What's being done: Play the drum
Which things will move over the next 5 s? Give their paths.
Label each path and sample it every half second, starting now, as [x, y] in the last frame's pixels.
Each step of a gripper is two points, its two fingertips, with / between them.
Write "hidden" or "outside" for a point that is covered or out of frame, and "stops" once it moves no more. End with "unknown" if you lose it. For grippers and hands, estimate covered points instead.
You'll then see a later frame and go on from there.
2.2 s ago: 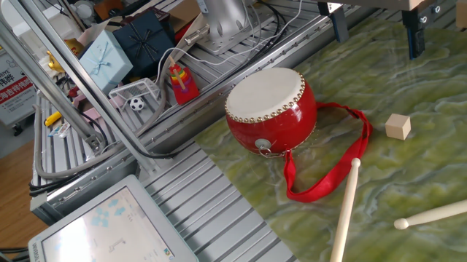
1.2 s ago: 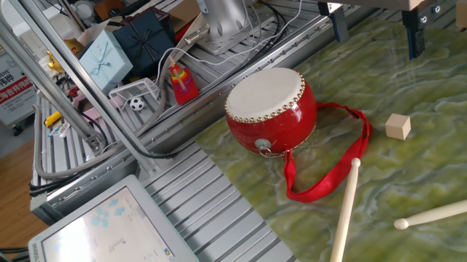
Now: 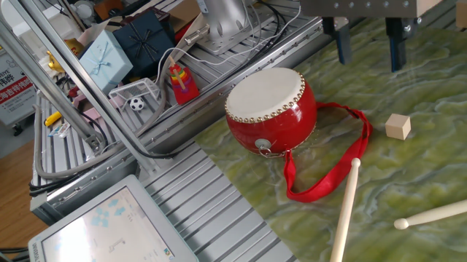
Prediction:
robot gripper: [347, 63]/[396, 71] [359, 66]/[386, 70] [369, 68]/[377, 69] [368, 68]/[376, 69] [366, 67]/[374, 69] [365, 68]/[373, 69] [369, 71]/[377, 73] [375, 71]/[383, 73] [382, 71]/[390, 72] [379, 72]/[387, 74] [372, 72]/[380, 74]

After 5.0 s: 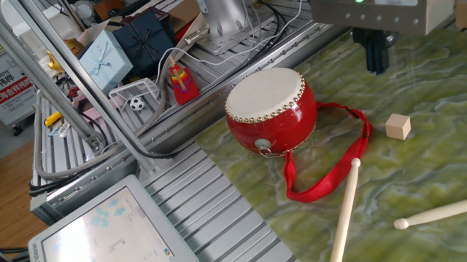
robot gripper: [372, 72]/[380, 74] [345, 96]/[354, 97] [324, 124]/[333, 126] [342, 135]/[351, 137] [351, 134]/[360, 136] [356, 136]/[366, 138] [354, 150]/[364, 151] [350, 164]/[359, 166] [352, 174]/[362, 174] [361, 185]/[371, 186] [359, 192]/[368, 194]

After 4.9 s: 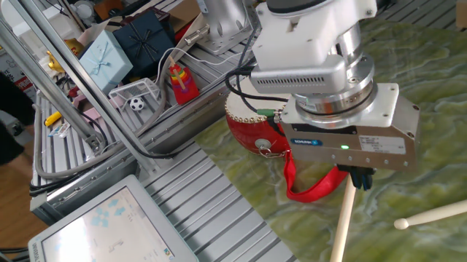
robot gripper: [358, 188]/[367, 189] [364, 210]/[373, 211] [361, 213]/[370, 214] [342, 209]/[351, 210] [327, 207]/[336, 208] [326, 208]/[344, 210] [323, 208]/[356, 211] [327, 214]/[359, 219] [333, 214]/[350, 218] [336, 219]/[353, 223] [337, 225]/[356, 230]

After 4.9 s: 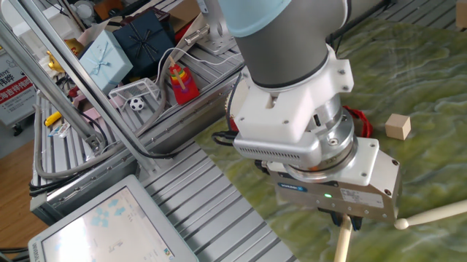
wooden drumstick: [348, 218] [349, 219] [345, 219] [346, 219] [347, 219] [347, 219] [341, 218] [331, 204] [330, 183] [341, 172] [342, 167]
robot gripper: [338, 225]/[356, 230] [336, 226]/[353, 231] [334, 223]/[351, 228] [336, 222]/[353, 226] [339, 223]/[355, 227] [339, 222]/[355, 226] [334, 218]/[350, 222] [324, 205]/[340, 207] [322, 183]/[339, 186] [332, 171]/[350, 173] [333, 165]/[352, 167]

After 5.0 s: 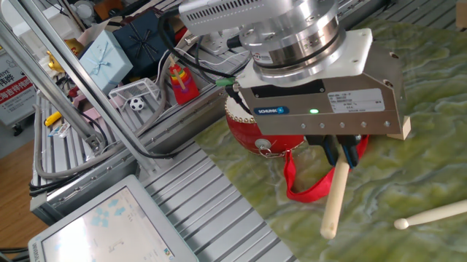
wooden drumstick: [342, 167] [344, 164] [343, 163] [341, 161] [343, 159] [327, 154] [260, 135] [244, 102] [244, 93] [241, 111] [241, 111]
robot gripper: [333, 165]/[352, 167] [336, 163]/[355, 165] [335, 160]/[354, 164] [334, 158]/[352, 164] [335, 155]/[353, 160] [320, 150]/[336, 156] [254, 132]/[263, 139] [237, 100]/[245, 107] [237, 92]/[246, 98] [234, 115]/[243, 119] [233, 116]/[242, 120]

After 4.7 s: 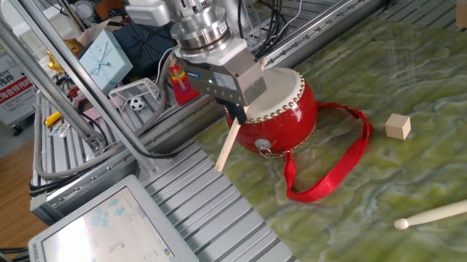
wooden drumstick: [241, 115] [240, 108] [240, 99] [240, 92] [241, 91] [248, 86] [254, 81] [258, 77] [261, 75] [263, 72] [267, 68]
robot gripper: [233, 119]/[243, 124] [233, 113]/[242, 117] [232, 105]/[242, 109] [231, 98]/[242, 102] [233, 96]/[243, 101] [239, 91]/[249, 95] [245, 86]/[255, 89] [249, 83]/[260, 85] [252, 80]/[262, 83] [254, 78]/[265, 80] [258, 75]/[269, 76]

